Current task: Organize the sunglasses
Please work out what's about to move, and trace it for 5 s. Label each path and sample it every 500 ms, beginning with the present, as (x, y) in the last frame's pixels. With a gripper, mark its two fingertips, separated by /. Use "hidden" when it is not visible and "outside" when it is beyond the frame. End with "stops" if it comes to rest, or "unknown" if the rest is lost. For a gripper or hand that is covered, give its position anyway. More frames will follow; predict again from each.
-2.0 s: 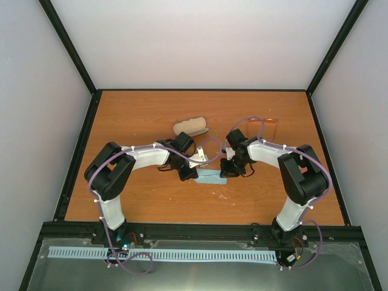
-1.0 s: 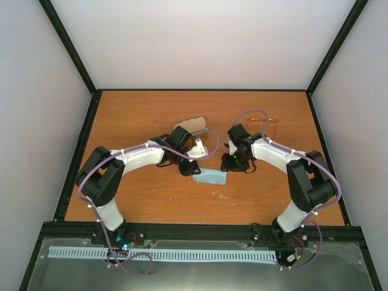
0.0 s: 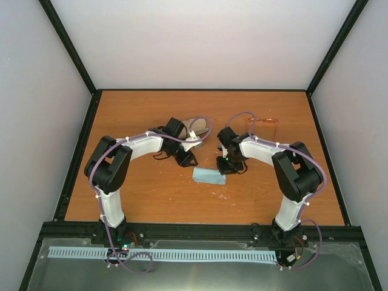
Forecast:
light blue cleaning cloth: (209, 176) (209, 176) (209, 176) (209, 176) (207, 164) (203, 153) (198, 139) (197, 137) stops
robot's left gripper: (194, 160)/(197, 164) (193, 163)/(196, 168) (196, 167)/(198, 171) (198, 171)/(198, 171) (196, 161)/(196, 161) (192, 151)/(192, 151) (185, 136)/(185, 136) stops
robot's right gripper: (222, 174)/(224, 173) (222, 174)/(223, 174) (222, 174)/(223, 174) (222, 174)/(223, 174) (220, 160)/(220, 160) (214, 147)/(214, 147) (211, 133)/(211, 133) (208, 129)/(208, 129) (207, 129)/(208, 129) (206, 126)/(206, 126) (205, 132)/(205, 132)

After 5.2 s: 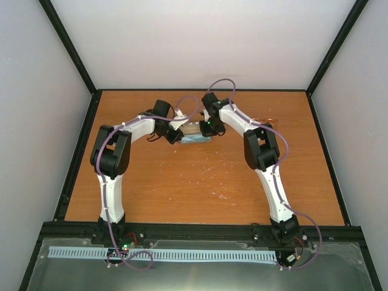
light blue cleaning cloth: (196, 138) (195, 139) (194, 136) (195, 136) (195, 136) (195, 135) (195, 135) (195, 135) (194, 135) (194, 131) (194, 130)
robot's left gripper: (183, 138)/(183, 138) (182, 139)/(182, 139) (182, 135)/(182, 135) (179, 133)/(183, 137) (179, 135)/(183, 139) (179, 136)/(183, 140) (177, 134)/(183, 140) (176, 132)/(182, 138) (175, 128)/(181, 135) (174, 125)/(181, 133) (176, 121)/(181, 126)
robot's right gripper: (206, 136)/(206, 136) (206, 136)/(207, 136) (206, 134)/(206, 134) (205, 134)/(206, 134) (204, 133)/(207, 133) (222, 121)/(228, 121) (231, 122)/(236, 122) (231, 123)/(236, 123) (231, 125)/(236, 126) (231, 125)/(236, 126) (237, 119)/(242, 119)

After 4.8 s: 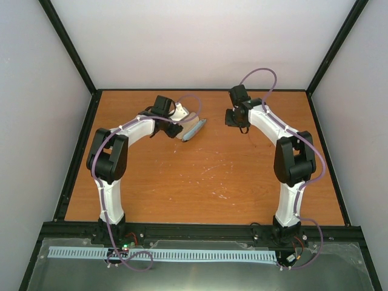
translucent orange sunglasses: (263, 128) (263, 128) (263, 128) (263, 128) (263, 128) (262, 128) (259, 129) (257, 129) (254, 123) (232, 115) (220, 114)
robot's left gripper: (174, 122)/(181, 130) (177, 117)/(182, 122) (173, 117)/(177, 122) (174, 120)/(178, 124) (174, 120)/(178, 124) (175, 120)/(179, 123) (176, 121)/(179, 124) (177, 123)/(179, 126) (177, 123)/(180, 126) (183, 114)/(186, 116) (192, 93)/(195, 95)
robot's right gripper: (232, 122)/(236, 122) (256, 115)/(261, 115) (262, 124)/(270, 120) (258, 120)/(266, 114) (259, 124)/(266, 117) (262, 124)/(269, 117) (260, 126)/(263, 123) (259, 128)/(262, 127) (259, 128)/(260, 127) (238, 115)/(239, 114) (223, 120)/(224, 121)

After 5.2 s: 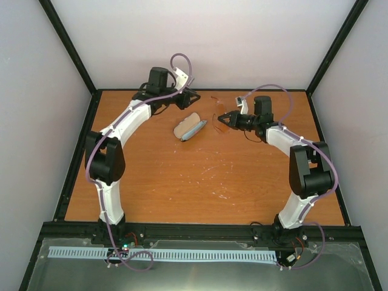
translucent orange sunglasses: (219, 115) (210, 115) (209, 114) (206, 117) (203, 115) (203, 110) (215, 102) (211, 101) (202, 113) (204, 113) (202, 110)
robot's left gripper: (197, 95)/(200, 97) (204, 102)/(206, 104) (185, 105)/(185, 105) (187, 89)/(187, 89) (199, 103)/(199, 103) (197, 104)/(199, 106) (181, 109)/(182, 110) (199, 122)/(199, 124) (204, 113)/(205, 114) (184, 98)/(186, 99) (169, 105)/(170, 105)
robot's right gripper: (219, 119)/(219, 119) (208, 119)/(208, 119) (207, 117)/(208, 117) (204, 123)/(205, 123) (199, 118)/(200, 118) (199, 114)/(199, 114) (215, 101)/(216, 101) (210, 103)/(211, 103) (198, 115)/(198, 115) (200, 117)/(201, 117) (200, 109)/(201, 110)

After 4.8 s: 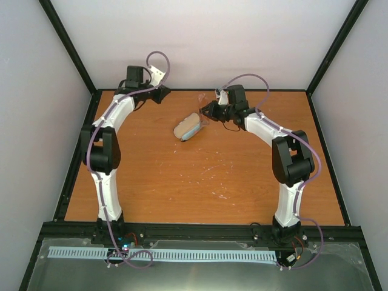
glasses case with beige lining: (190, 127) (190, 127) (190, 127) (190, 128) (192, 129) (193, 129) (194, 129) stops
translucent orange sunglasses: (204, 110) (200, 109) (198, 109) (198, 113) (199, 122) (198, 128) stops
robot's left gripper: (170, 91)/(171, 91) (169, 114)/(170, 114) (176, 119)/(176, 119) (181, 123)/(182, 123) (185, 124)/(186, 124) (186, 127)/(186, 127) stops
robot's right gripper: (200, 111)/(201, 112) (198, 110)/(199, 111) (196, 109)/(197, 110) (196, 112)/(197, 113) (197, 121)/(198, 121) (198, 130)/(199, 131) (197, 130)/(197, 131) (196, 131)/(198, 133) (198, 131)/(201, 132) (200, 129)/(204, 131) (201, 123)/(202, 124)

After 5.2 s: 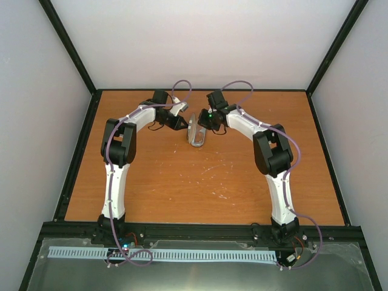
translucent orange sunglasses: (199, 130) (199, 131) (199, 132) (200, 132) (200, 132) (200, 132) (200, 132) (199, 133) (196, 137) stops
robot's right gripper: (200, 124)/(200, 124) (200, 129)/(200, 129) (199, 133)/(200, 133) (209, 125)/(209, 125) (211, 135)/(211, 136) (209, 113)/(209, 113) (207, 115)/(207, 115) (205, 118)/(205, 118) (204, 125)/(204, 125) (212, 122)/(212, 122) (208, 126)/(208, 126)

